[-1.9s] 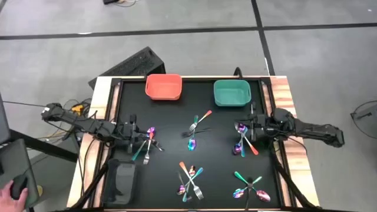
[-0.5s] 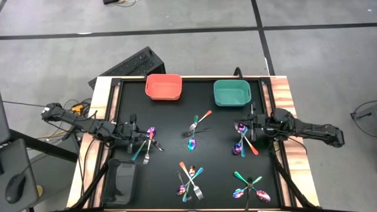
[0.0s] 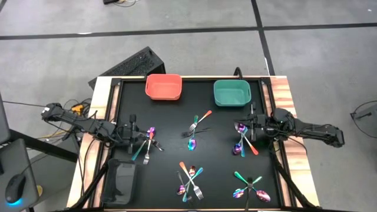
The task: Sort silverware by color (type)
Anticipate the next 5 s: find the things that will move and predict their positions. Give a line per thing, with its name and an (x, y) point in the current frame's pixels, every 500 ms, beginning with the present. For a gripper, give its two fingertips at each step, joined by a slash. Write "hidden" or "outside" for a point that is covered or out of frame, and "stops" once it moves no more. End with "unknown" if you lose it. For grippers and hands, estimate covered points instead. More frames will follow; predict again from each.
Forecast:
iridescent spoon with teal handle: (243, 139) (243, 139) (243, 139) (243, 139) (243, 139) (243, 139) (243, 138) (241, 134) (240, 119) (238, 99) (234, 97)
robot's left gripper: (150, 134)/(150, 137) (150, 127)/(150, 131) (148, 120)/(148, 123) (149, 109)/(150, 112) (155, 106)/(157, 109) (165, 107)/(168, 113) stops
robot's right gripper: (235, 121)/(235, 120) (238, 115)/(238, 114) (238, 113)/(238, 112) (238, 120)/(240, 118) (239, 116)/(244, 113) (240, 122)/(245, 120) (239, 123)/(244, 121) (239, 123)/(239, 123) (233, 97)/(234, 97) (225, 81)/(225, 81) (222, 86)/(223, 81)

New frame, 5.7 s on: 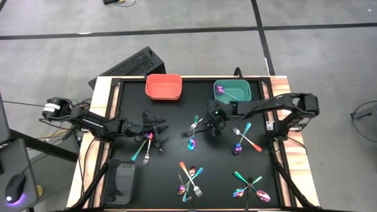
silver fork with red handle: (200, 121) (200, 121) (201, 121) (200, 120) (184, 105) (168, 89) (168, 88) (167, 93) (165, 96) stops
robot's left gripper: (166, 122)/(169, 127) (166, 126)/(168, 131) (161, 117)/(165, 122) (161, 113)/(165, 118) (162, 113)/(165, 118) (159, 112)/(163, 117) (158, 114)/(162, 119) (158, 114)/(162, 119) (157, 119)/(161, 123) (158, 126)/(162, 131) (165, 127)/(167, 132)
robot's right gripper: (202, 124)/(202, 119) (199, 123)/(199, 117) (202, 123)/(202, 121) (198, 120)/(198, 120) (183, 104)/(183, 104) (165, 88)/(165, 88) (165, 86)/(165, 86) (168, 85)/(169, 82) (167, 94)/(168, 88) (182, 112)/(183, 107) (188, 138)/(187, 132)

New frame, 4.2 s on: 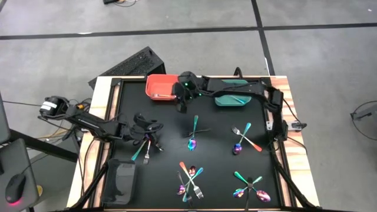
robot's left gripper: (158, 122)/(161, 126) (160, 126)/(163, 130) (162, 133)/(165, 138) (155, 143)/(159, 146) (150, 150)/(155, 153) (162, 145)/(165, 149) (181, 131)/(184, 136) (181, 132)/(184, 135) (183, 133)/(186, 136) (183, 128)/(186, 130) (186, 131)/(186, 131)
robot's right gripper: (171, 101)/(172, 96) (187, 120)/(188, 115) (188, 143)/(187, 138) (196, 130)/(196, 125) (197, 135)/(197, 130) (197, 135)/(197, 130) (198, 135)/(198, 131) (199, 137)/(200, 132) (200, 138)/(200, 134) stops

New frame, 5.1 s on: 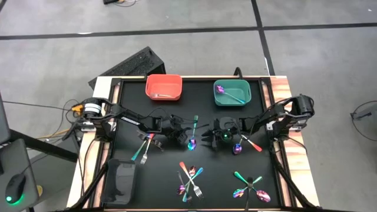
black fork: (194, 128) (163, 140) (127, 163) (123, 168) (120, 175) (123, 176) (129, 177) (130, 179) stops
robot's left gripper: (185, 132)/(185, 132) (160, 141)/(160, 141) (119, 158)/(119, 158) (110, 155)/(110, 155) (110, 161)/(110, 161) (119, 161)/(118, 161) (130, 158)/(129, 163) (134, 152)/(135, 163) (144, 129)/(148, 138) (156, 120)/(161, 127) (150, 109)/(157, 114)
robot's right gripper: (201, 141)/(202, 136) (200, 140)/(201, 135) (198, 135)/(198, 131) (194, 134)/(194, 129) (191, 133)/(191, 128) (191, 134)/(192, 130) (191, 134)/(192, 130) (191, 134)/(191, 130) (193, 132)/(193, 128) (201, 118)/(203, 114) (215, 104)/(217, 101)

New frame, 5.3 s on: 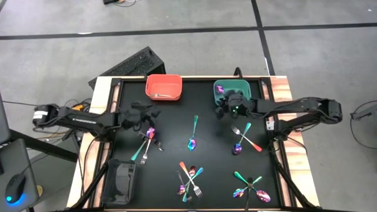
robot's left gripper: (155, 105)/(161, 111) (155, 94)/(161, 101) (150, 78)/(157, 84) (155, 83)/(161, 88) (163, 117)/(167, 124) (159, 120)/(164, 126) (160, 93)/(167, 100) (160, 90)/(167, 97) (157, 92)/(163, 97) (148, 104)/(154, 109) (150, 110)/(153, 117)
robot's right gripper: (216, 101)/(219, 99) (212, 101)/(215, 99) (223, 84)/(227, 82) (219, 93)/(222, 91) (215, 116)/(218, 112) (220, 121)/(223, 118) (221, 88)/(224, 84) (225, 99)/(228, 96) (222, 99)/(225, 96) (216, 110)/(220, 110) (226, 129)/(230, 129)

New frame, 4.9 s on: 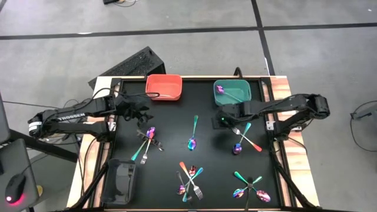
robot's left gripper: (150, 109)/(153, 117) (150, 109)/(154, 117) (150, 107)/(154, 113) (152, 104)/(156, 111) (153, 103)/(157, 110) (153, 106)/(157, 112) stops
robot's right gripper: (219, 127)/(224, 126) (233, 133)/(237, 131) (234, 143)/(239, 143) (204, 127)/(208, 128) (198, 124)/(202, 124) (187, 136)/(192, 135) (188, 136)/(193, 135) (188, 138)/(193, 136) (186, 139)/(191, 138) (185, 140)/(189, 139) (184, 142)/(187, 141)

